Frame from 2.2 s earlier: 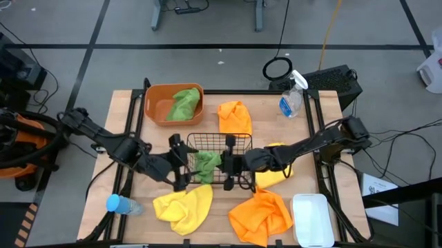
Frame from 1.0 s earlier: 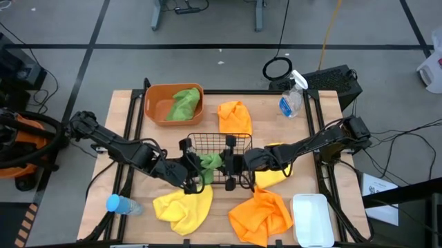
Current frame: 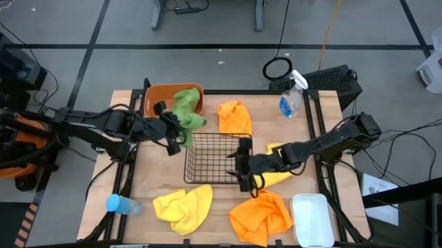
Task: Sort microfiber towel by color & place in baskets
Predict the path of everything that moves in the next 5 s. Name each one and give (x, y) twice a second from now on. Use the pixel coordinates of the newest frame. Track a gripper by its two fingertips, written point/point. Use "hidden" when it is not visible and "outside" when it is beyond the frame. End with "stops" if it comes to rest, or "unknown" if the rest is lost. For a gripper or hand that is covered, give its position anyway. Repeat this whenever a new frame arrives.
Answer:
green towel: (187, 125) (179, 116) (172, 112) (170, 110) (168, 108) (167, 107) stops
robot's left gripper: (187, 123)/(188, 126) (179, 113)/(179, 115) (174, 109)/(175, 111) (167, 101)/(169, 102) (164, 103)/(165, 104) (165, 97)/(167, 97) (165, 99)/(170, 102) (163, 100)/(171, 106) (161, 97)/(171, 104) (167, 99)/(170, 102) (168, 103)/(169, 104)
robot's right gripper: (226, 170)/(226, 157) (238, 172)/(238, 159) (257, 170)/(258, 157) (259, 168)/(261, 155) stops

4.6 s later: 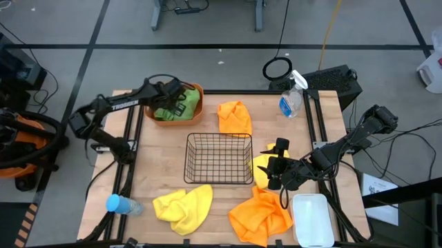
robot's left gripper: (167, 101)/(169, 102) (168, 102)/(169, 102) (179, 108)/(180, 109) (189, 132)/(190, 134) (195, 147)/(197, 149) (197, 155)/(198, 157) stops
robot's right gripper: (258, 166)/(260, 153) (258, 165)/(261, 153) (260, 160)/(263, 148) (270, 153)/(274, 142) (257, 136)/(261, 124) (254, 128)/(258, 117) (258, 137)/(261, 127) (254, 137)/(257, 127) (246, 134)/(249, 124) (243, 132)/(246, 125) (253, 138)/(254, 137)

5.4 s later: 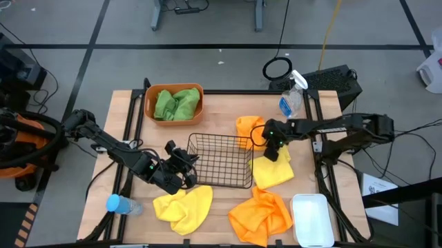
folded orange towel: (251, 132) (252, 133) (253, 134) (251, 132) (251, 128) (254, 127) (259, 141) (261, 155) (257, 164) (256, 165) (253, 165)
robot's left gripper: (198, 155)/(199, 157) (198, 155)/(199, 157) (198, 155)/(199, 157) (198, 155)/(199, 157) (198, 155)/(199, 157) (198, 156)/(199, 158) (201, 160)/(202, 162) (208, 185)/(208, 188) (211, 174)/(213, 185) (214, 171)/(217, 182) (215, 175)/(218, 187)
robot's right gripper: (266, 146)/(267, 144) (261, 141)/(265, 129) (252, 139)/(256, 125) (251, 140)/(255, 129) (251, 130)/(251, 129) (255, 125)/(255, 125) (262, 140)/(262, 140) (262, 153)/(262, 153) (257, 166)/(257, 166) stops

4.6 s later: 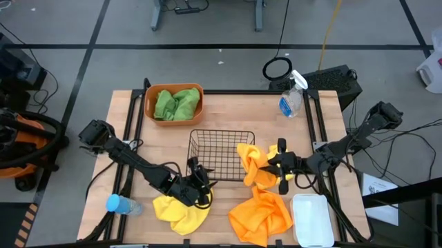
folded orange towel: (256, 165) (252, 165) (247, 165) (242, 165) (244, 167) (245, 171) (238, 168) (228, 163) (219, 158) (213, 156) (210, 157)
robot's left gripper: (214, 170)/(217, 181) (218, 174)/(220, 186) (225, 169)/(228, 183) (233, 167)/(236, 190) (235, 151)/(242, 174) (241, 162)/(243, 180) (242, 168)/(242, 169) (233, 163)/(233, 165) (220, 148)/(221, 150) (213, 148)/(213, 150) (209, 146)/(212, 153)
robot's right gripper: (257, 166)/(257, 165) (251, 169)/(251, 168) (247, 161)/(247, 160) (243, 166)/(243, 166) (242, 172)/(242, 171) (241, 173)/(241, 173) (241, 175)/(241, 171) (243, 182)/(243, 168) stops

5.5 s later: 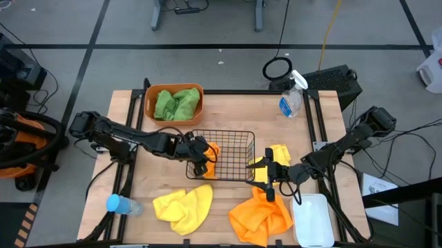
large orange towel: (260, 216) (260, 216) (260, 216) (260, 216) (260, 216) (259, 216) (258, 216) (256, 217) (250, 212) (243, 205) (235, 198)
robot's left gripper: (206, 150)/(209, 158) (205, 147)/(207, 156) (203, 144)/(206, 153) (205, 144)/(208, 155) (208, 160)/(211, 172) (207, 160)/(211, 173) (208, 161)/(212, 173) (208, 161)/(212, 173) (208, 161)/(212, 173) (210, 160)/(215, 172) (216, 165)/(219, 178)
robot's right gripper: (246, 182)/(246, 168) (246, 182)/(246, 168) (246, 182)/(246, 168) (246, 183)/(247, 169) (260, 208)/(258, 193) (264, 221)/(263, 207) (259, 221)/(260, 204) (260, 219)/(260, 207) (257, 215)/(257, 214) (249, 211)/(249, 211) (242, 196)/(242, 195)

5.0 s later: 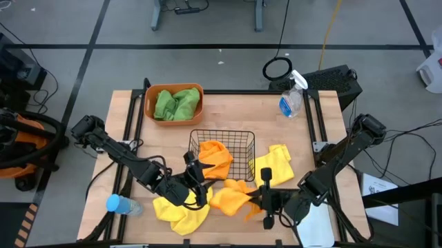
large orange towel: (235, 198) (227, 182) (226, 158) (220, 160) stops
robot's left gripper: (216, 165)/(219, 178) (224, 176)/(225, 190) (221, 180)/(222, 194) (217, 185)/(218, 200) (217, 185)/(218, 199) (217, 185)/(218, 199) (217, 185)/(218, 199) (217, 185)/(218, 199) (217, 185)/(218, 199) (201, 196)/(201, 209) (188, 210)/(189, 222)
robot's right gripper: (242, 196)/(242, 195) (233, 174)/(234, 173) (234, 152)/(234, 152) (229, 154)/(229, 153) (227, 153)/(228, 150) (233, 163)/(235, 151) (232, 165)/(233, 159) (230, 158)/(230, 158) (231, 156)/(231, 156) (257, 171)/(257, 170) (269, 201)/(269, 201)

